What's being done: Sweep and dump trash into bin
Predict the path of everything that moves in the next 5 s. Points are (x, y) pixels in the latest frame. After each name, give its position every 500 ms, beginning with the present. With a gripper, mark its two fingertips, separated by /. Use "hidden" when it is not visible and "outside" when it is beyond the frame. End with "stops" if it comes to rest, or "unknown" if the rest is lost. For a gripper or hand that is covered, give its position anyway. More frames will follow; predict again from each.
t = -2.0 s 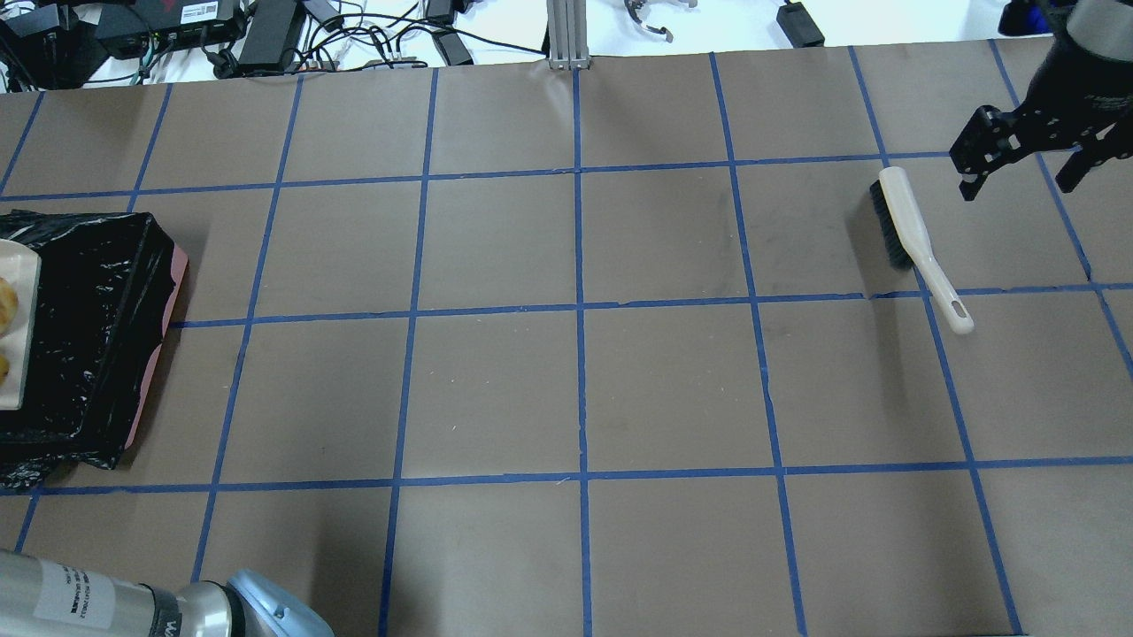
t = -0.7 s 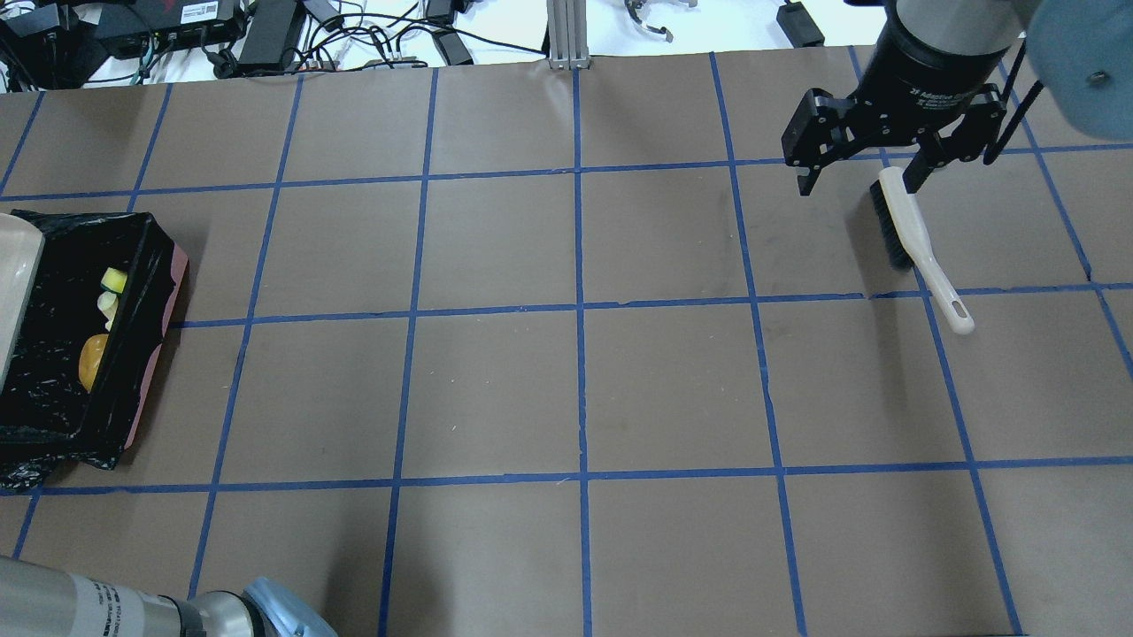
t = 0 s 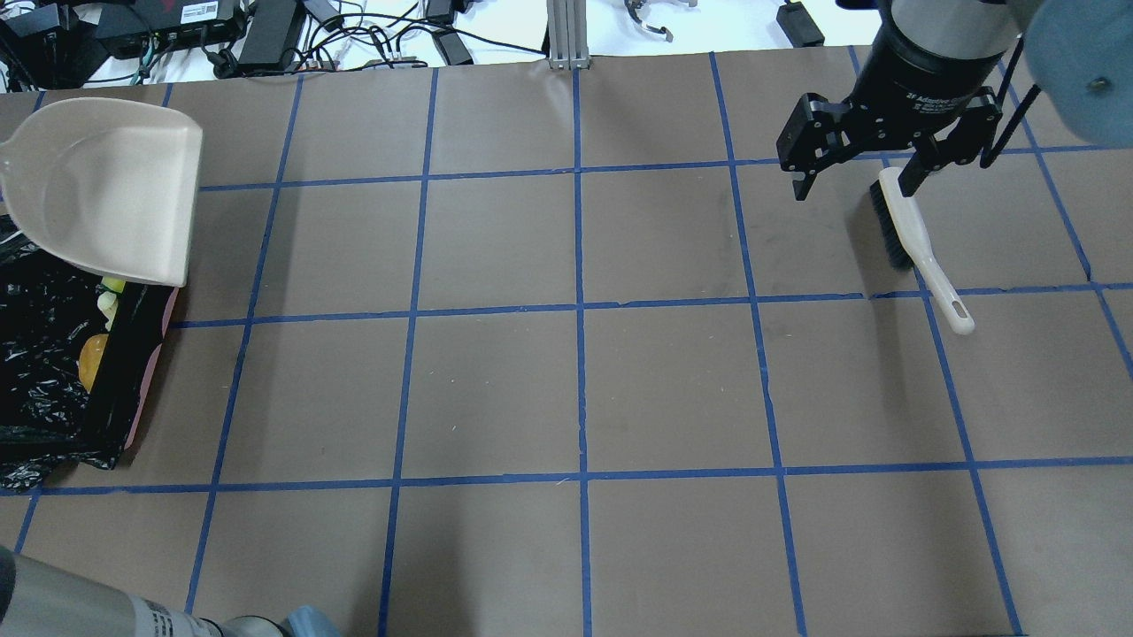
beige dustpan: (81, 188) (267, 175) (372, 175) (410, 181) (410, 186) (399, 192) (398, 196) stops
robot's left gripper: outside (162, 166)/(161, 171) (276, 179)/(276, 183) (328, 181)/(328, 185) (315, 185)/(315, 189) (310, 192)/(310, 196) (309, 199)/(308, 203) (308, 201)/(307, 206) (312, 189)/(309, 216) (298, 161)/(292, 209) (245, 128)/(239, 180)
robot's right gripper: (800, 193)/(897, 191) (800, 192)/(897, 190) (800, 177)/(897, 175) stops

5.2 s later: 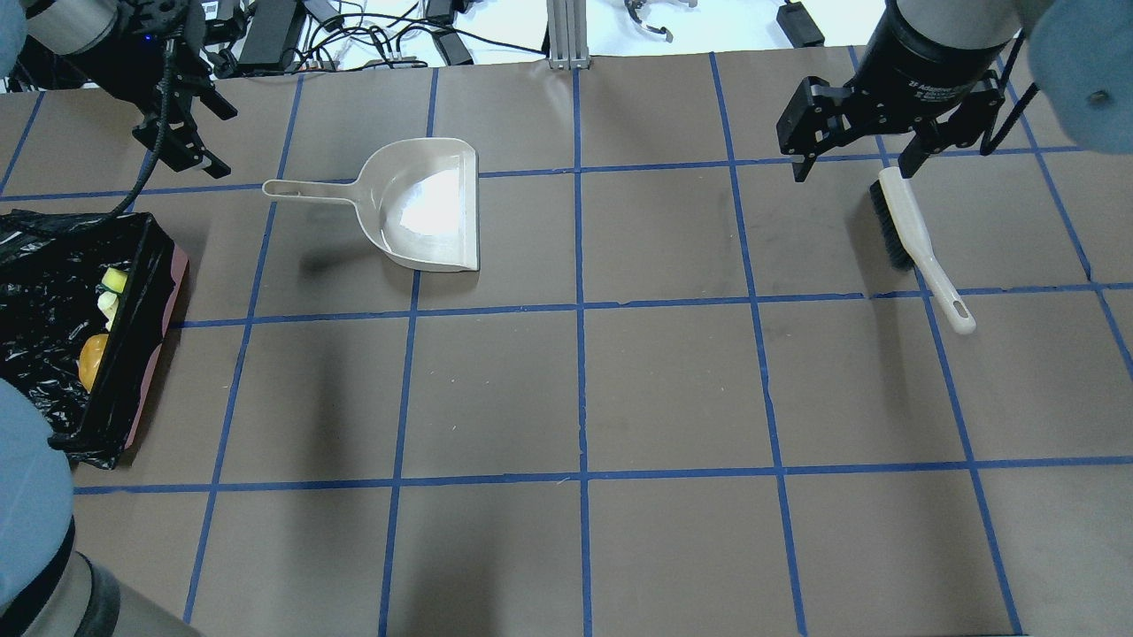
robot's left gripper: (233, 121)/(228, 174) (266, 110)/(272, 164) (315, 112)/(336, 162) (324, 115)/(364, 157) (306, 129)/(366, 160) (301, 139)/(373, 152) (299, 142)/(375, 147) (289, 145)/(370, 144) (286, 149)/(368, 147) (246, 152)/(334, 153) (246, 173)/(336, 163)

